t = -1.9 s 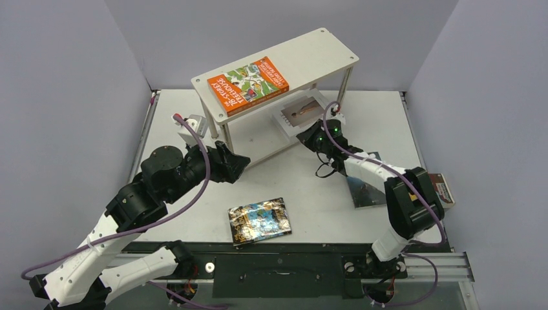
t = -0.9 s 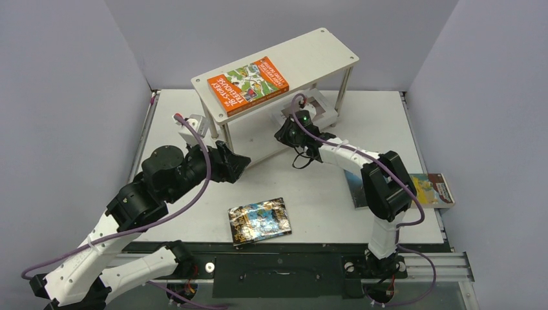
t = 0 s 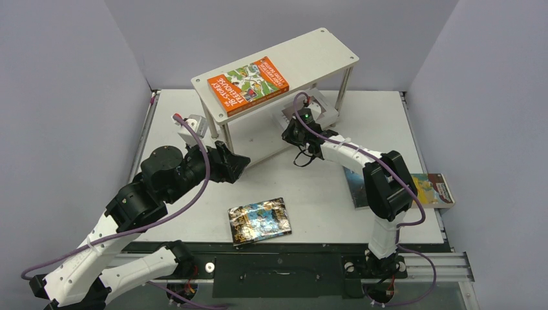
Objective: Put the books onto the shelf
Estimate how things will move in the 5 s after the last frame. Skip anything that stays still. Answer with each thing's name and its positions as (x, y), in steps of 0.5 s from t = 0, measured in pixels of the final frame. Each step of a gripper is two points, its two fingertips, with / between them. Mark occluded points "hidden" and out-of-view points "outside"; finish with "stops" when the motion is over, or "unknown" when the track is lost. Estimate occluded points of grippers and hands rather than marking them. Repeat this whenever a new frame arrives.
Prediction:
black Treehouse book: (259, 221) (259, 221) (259, 221) (259, 221) (269, 216) (282, 209) (295, 202) (300, 198) (302, 197) (302, 194) (302, 191)
robot's left gripper: (230, 153)/(248, 158) (233, 148)/(253, 155) (258, 198)/(278, 215) (222, 223)/(246, 221) (240, 235)/(262, 229) (284, 214)/(304, 215) (270, 193)/(291, 201) (281, 191)/(296, 197) (288, 190)/(289, 191) (292, 191)/(293, 191) (295, 184)/(297, 184)
robot's right gripper: (284, 134)/(288, 136) (281, 134)/(293, 138) (311, 180)/(323, 185) (308, 191)/(319, 196) (305, 194)/(315, 201) (322, 198)/(332, 206) (315, 200)/(322, 210) (310, 197)/(316, 206) (310, 195)/(315, 204) (311, 196)/(318, 206) (307, 190)/(313, 200)

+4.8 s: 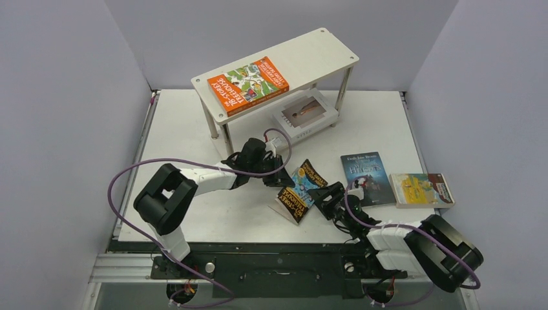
black Treehouse book: (301, 191) (302, 191) (302, 190) (310, 195) (338, 156) (345, 66) (326, 48) (320, 52) (319, 56) (318, 60) (322, 60)
robot's left gripper: (293, 186)/(295, 185) (294, 187)/(295, 186) (292, 186)/(293, 186) (293, 187)/(300, 186) (281, 180)/(293, 193) (251, 162)/(264, 179) (234, 158)/(250, 173) (235, 157)/(251, 172) (235, 157)/(252, 171) (238, 157)/(255, 171) (240, 156)/(257, 169)
robot's right gripper: (308, 191)/(314, 201) (304, 192)/(309, 202) (307, 194)/(309, 199) (320, 194)/(321, 196) (342, 160)/(345, 162) (361, 63)/(363, 66) (327, 50)/(329, 54) (329, 51)/(330, 55) (323, 44)/(327, 62) (322, 54)/(327, 72) (333, 59)/(337, 77)

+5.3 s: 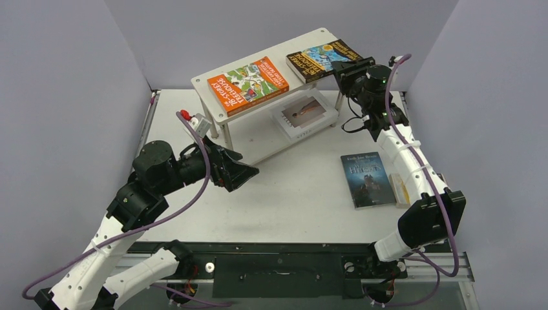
robot's right gripper: (333, 63)/(335, 71) (328, 65)/(329, 70) (325, 62)/(330, 77) (325, 64)/(329, 79) (330, 71)/(332, 75) (328, 64)/(332, 82) (358, 60)/(362, 81) (366, 76)/(367, 78) (345, 78)/(346, 79) (332, 76)/(332, 78) (328, 76)/(329, 78)

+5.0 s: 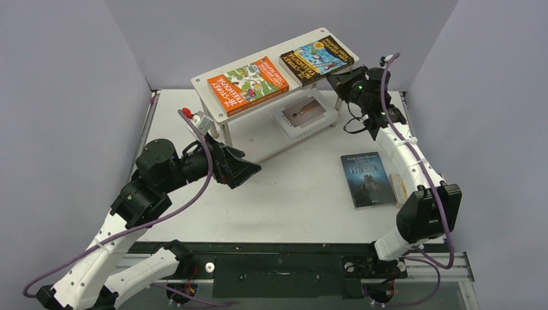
dark blue book: (368, 180) (368, 180) (368, 180) (368, 180) (368, 180) (339, 189) (330, 199) (329, 199) (327, 198) (321, 198) (314, 201)
robot's left gripper: (244, 153)/(260, 165) (244, 153)/(261, 165) (244, 153)/(261, 165) (277, 184)/(294, 199) (273, 186)/(293, 198) (262, 184)/(283, 193) (268, 186)/(289, 195) (293, 183)/(312, 195) (301, 174)/(319, 186) (304, 180)/(321, 191) (295, 195)/(312, 204)
robot's right gripper: (328, 77)/(329, 78) (324, 77)/(325, 79) (356, 82)/(359, 86) (379, 153)/(393, 167) (381, 157)/(393, 171) (329, 159)/(344, 166) (343, 165)/(359, 172) (365, 185)/(379, 199) (348, 198)/(360, 213) (340, 193)/(348, 208) (333, 188)/(342, 200)

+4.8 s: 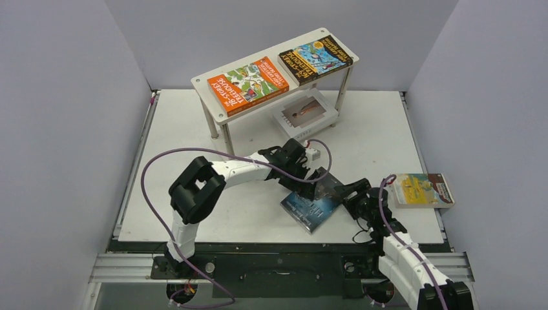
dark blue book: (314, 200) (314, 202) (319, 201) (319, 199) (316, 185) (312, 170) (317, 113) (325, 43) (325, 43) (325, 47) (324, 50)
robot's left gripper: (297, 190)/(313, 200) (295, 194)/(313, 201) (297, 194)/(315, 200) (297, 192)/(314, 204) (262, 156)/(282, 172) (222, 138)/(246, 150) (201, 133)/(229, 135) (211, 143)/(236, 150) (207, 148)/(233, 156) stops
robot's right gripper: (335, 188)/(342, 201) (328, 189)/(339, 200) (323, 198)/(325, 202) (326, 198)/(329, 201) (327, 191)/(329, 194) (319, 173)/(321, 175) (334, 115)/(336, 116) (333, 41)/(335, 45) (333, 42)/(334, 47) (333, 46)/(333, 51) (331, 51)/(331, 56)

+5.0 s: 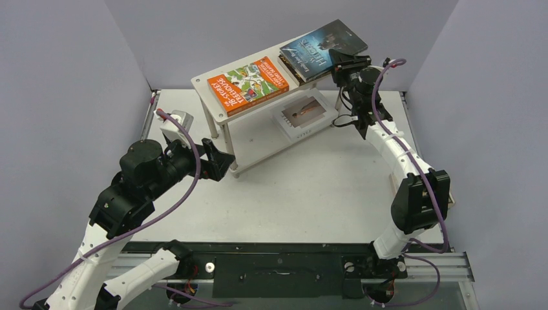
robot's right gripper: (331, 51)/(331, 56) (330, 51)/(329, 56) (326, 46)/(327, 59) (330, 43)/(332, 60) (328, 50)/(333, 66) (327, 51)/(331, 66) (327, 62)/(331, 77) (330, 64)/(333, 79) (331, 73)/(331, 78) (331, 69)/(332, 73) (332, 70)/(332, 73)

